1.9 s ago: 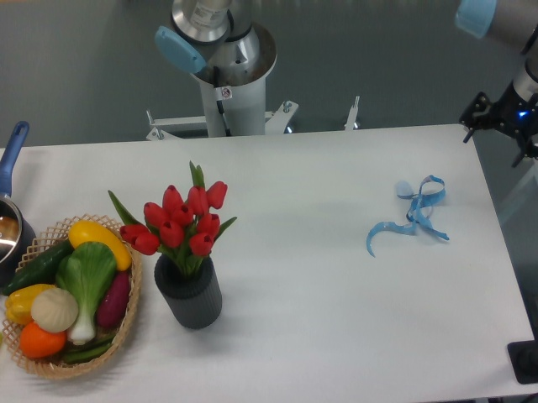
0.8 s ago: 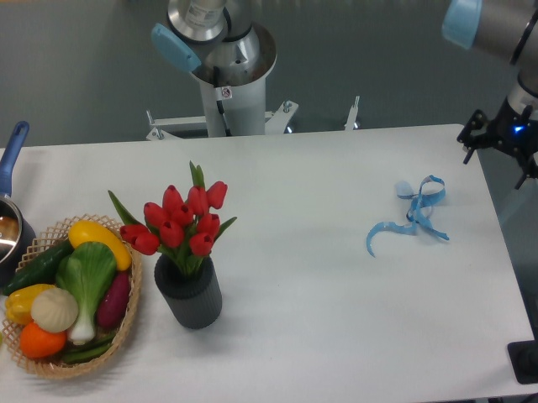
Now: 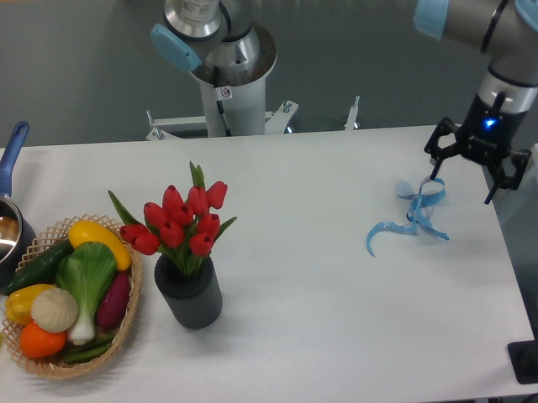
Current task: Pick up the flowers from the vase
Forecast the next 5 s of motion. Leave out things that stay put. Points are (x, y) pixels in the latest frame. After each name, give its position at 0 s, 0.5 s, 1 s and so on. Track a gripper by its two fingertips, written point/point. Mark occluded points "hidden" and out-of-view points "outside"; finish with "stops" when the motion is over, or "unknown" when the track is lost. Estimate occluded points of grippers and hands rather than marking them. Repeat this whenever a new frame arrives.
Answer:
red tulip bouquet: (179, 227) (179, 227) (179, 227) (179, 227) (179, 227) (179, 227) (179, 227) (179, 227) (170, 228) (168, 228) (154, 224)
gripper: (484, 195)/(434, 174) (458, 193)/(404, 171) (406, 182)/(355, 159) (357, 200)/(309, 172) (320, 247)/(280, 213) (273, 257)/(238, 219) (236, 259)/(205, 219) (219, 259)/(189, 218) (209, 261)/(181, 220) (192, 266)/(167, 223) (176, 260)/(162, 236)

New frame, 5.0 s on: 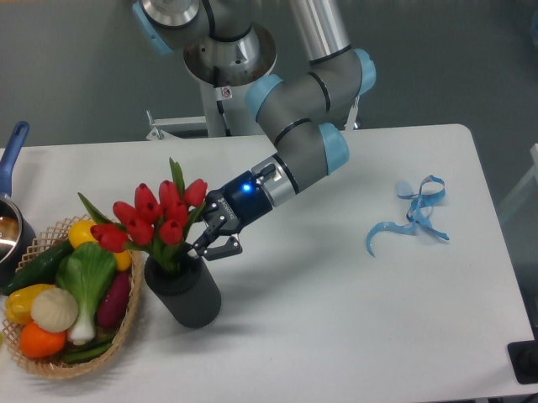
red tulip bouquet: (154, 224) (148, 228) (149, 224) (150, 215) (152, 202) (172, 186) (192, 170) (211, 163) (251, 188) (317, 226) (357, 229)
gripper: (176, 260)/(162, 236) (175, 259)/(165, 240) (178, 257)/(167, 238) (175, 248)/(162, 228) (178, 236)/(163, 214) (187, 220)/(171, 196) (212, 206)/(194, 181) (225, 201)/(207, 176) (267, 215)/(245, 193) (363, 242)/(337, 229) (423, 238)/(399, 230)

